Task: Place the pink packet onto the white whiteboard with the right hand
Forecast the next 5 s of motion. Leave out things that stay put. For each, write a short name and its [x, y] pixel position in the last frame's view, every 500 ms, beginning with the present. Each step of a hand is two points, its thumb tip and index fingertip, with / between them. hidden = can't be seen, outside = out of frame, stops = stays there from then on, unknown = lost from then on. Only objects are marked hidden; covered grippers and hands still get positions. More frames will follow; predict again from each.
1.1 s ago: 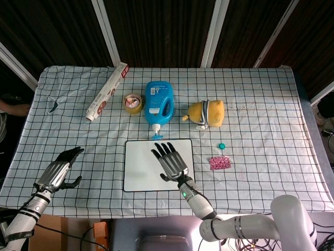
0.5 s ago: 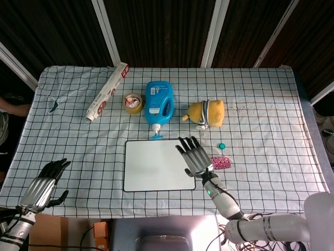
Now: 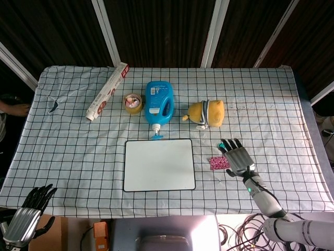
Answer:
pink patterned packet: [220, 163] [220, 163] [219, 164] [188, 161] [160, 167] stops
small round teal magnet: [222, 146] [222, 146] [222, 146] [222, 146] [222, 146] [222, 146] hidden [222, 146] [222, 147] [217, 150] [197, 154]
yellow plush toy: [206, 113] [206, 113] [206, 113] [206, 113] [206, 113] [206, 113] [210, 114] [209, 114] [199, 115] stops
left robot hand: [54, 217]/[56, 189] [55, 219]/[57, 191] [54, 219]/[55, 191] [53, 219]/[55, 190] [46, 220]/[47, 191] [51, 220]/[52, 191] [54, 218]/[55, 190] [53, 218]/[55, 190] [52, 219]/[54, 190] stops
right robot hand: [227, 170]/[219, 147] [226, 171]/[220, 152] [225, 169]/[221, 155] [194, 167]/[190, 152] [168, 175]/[162, 157] [191, 162]/[185, 140] [218, 152]/[216, 136] [222, 152]/[221, 140] [221, 152]/[221, 142] [216, 154]/[216, 144] [197, 159]/[196, 148]

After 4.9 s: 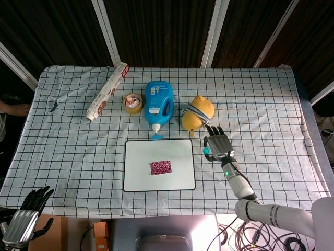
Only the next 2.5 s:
small round teal magnet: [206, 151] [161, 167] stops
left robot hand: [52, 219]/[54, 190] [45, 220]/[44, 191] [43, 221]/[43, 192] [39, 220]/[37, 191] [34, 218]/[29, 189] [34, 216]/[29, 188]
right robot hand: [206, 155]/[205, 145] [161, 173]/[158, 158] [163, 173]/[159, 158] [180, 174]/[170, 149] [224, 180]/[217, 152] [256, 189]/[254, 160]

